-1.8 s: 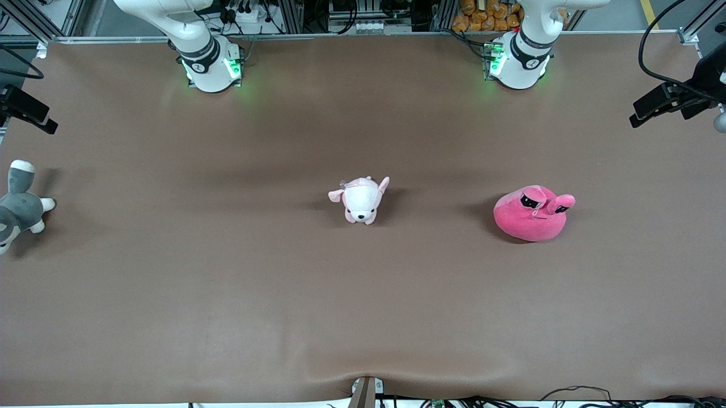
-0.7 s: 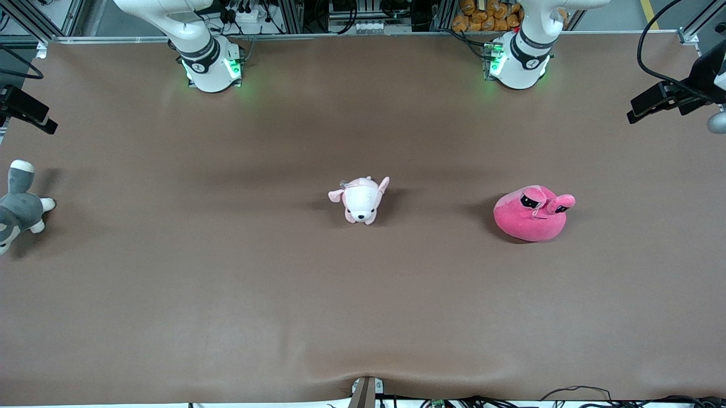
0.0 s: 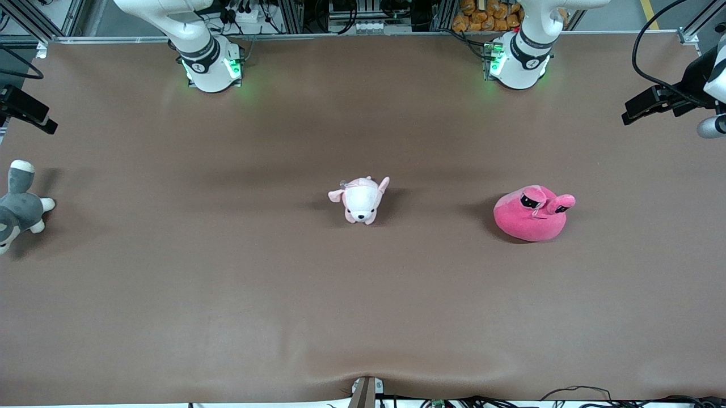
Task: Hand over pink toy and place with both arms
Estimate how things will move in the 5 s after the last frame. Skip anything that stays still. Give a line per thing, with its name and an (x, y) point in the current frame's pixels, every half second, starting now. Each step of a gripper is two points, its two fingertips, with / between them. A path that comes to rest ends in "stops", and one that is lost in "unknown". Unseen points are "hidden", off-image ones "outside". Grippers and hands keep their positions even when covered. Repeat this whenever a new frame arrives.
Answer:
robot's left gripper: (627, 123)/(675, 114) (626, 123)/(673, 115) (625, 124)/(672, 115) (629, 125)/(675, 114) (631, 138)/(671, 118) (647, 159)/(669, 127) (625, 188)/(626, 148) (593, 208)/(585, 170) (578, 213)/(573, 177) (571, 207)/(565, 174) (565, 207)/(560, 184)
robot's right gripper: (5, 123)/(53, 129) (5, 123)/(53, 129) (4, 124)/(53, 130) (3, 124)/(52, 130) (3, 124)/(51, 130) (2, 124)/(51, 130) (1, 124)/(50, 130) outside/(44, 139) outside/(43, 145) (29, 140)/(67, 158) (64, 149)/(92, 170)

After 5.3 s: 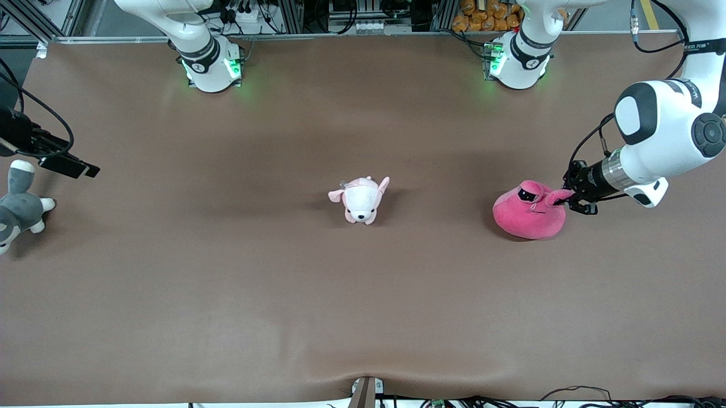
bright pink plush toy: (531, 211) (529, 215) (522, 218) (495, 214) (455, 203) (419, 191) (399, 192) (390, 200) (383, 198) (379, 202) (364, 201)
robot's left gripper: (561, 202)/(559, 193) (553, 207)/(552, 202) (557, 201)/(555, 196) (525, 199)/(524, 194) (487, 189)/(487, 183) (438, 178)/(438, 172) (410, 169)/(410, 164) (397, 165)/(397, 159) (394, 163)/(393, 157) (393, 164)/(392, 158) (382, 163)/(382, 157)
robot's right gripper: (70, 148)/(96, 172) (76, 148)/(100, 172) (80, 147)/(103, 172) (137, 135)/(150, 171) (238, 147)/(237, 189) (326, 166)/(310, 207) (388, 144)/(374, 182) (389, 148)/(378, 178) (389, 153)/(381, 175) (377, 164)/(374, 173) (354, 172)/(353, 174)

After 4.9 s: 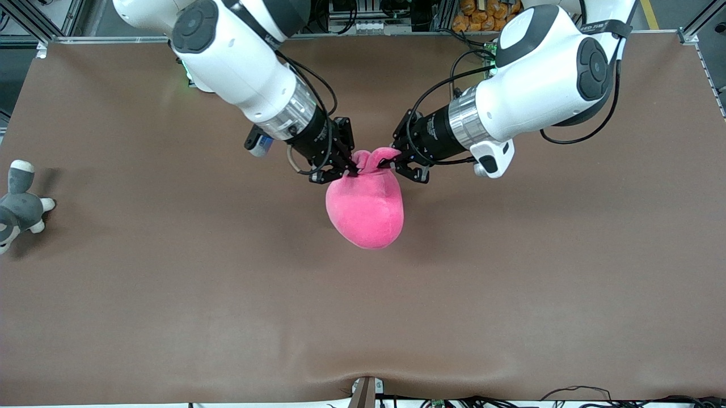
bright pink plush toy: (365, 202) (354, 198) (293, 221) (216, 226) (171, 228) (153, 225) (144, 227) (146, 236) stops
robot's left gripper: (383, 163)/(383, 157) (376, 162)/(375, 157) (394, 175)/(390, 142) (441, 193)/(432, 147) (520, 197)/(517, 154) (583, 207)/(580, 165) (599, 200)/(620, 163) (620, 183)/(658, 154) (640, 161)/(688, 139) (659, 128)/(710, 112) (625, 102)/(674, 91)
robot's right gripper: (355, 172)/(354, 174) (344, 171)/(343, 173) (295, 190)/(294, 193) (196, 190)/(197, 193) (143, 207)/(144, 209) (127, 212)/(129, 213) (116, 215)/(120, 217) (106, 224)/(134, 235) (84, 245)/(119, 260) (63, 261)/(106, 274) (13, 172)/(65, 183)

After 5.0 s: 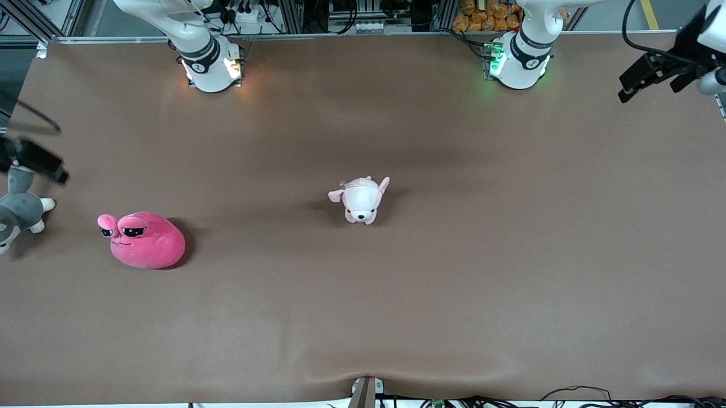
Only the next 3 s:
robot's right gripper: (12, 171)/(64, 181) outside/(47, 142) outside/(51, 132) outside/(45, 126) stops

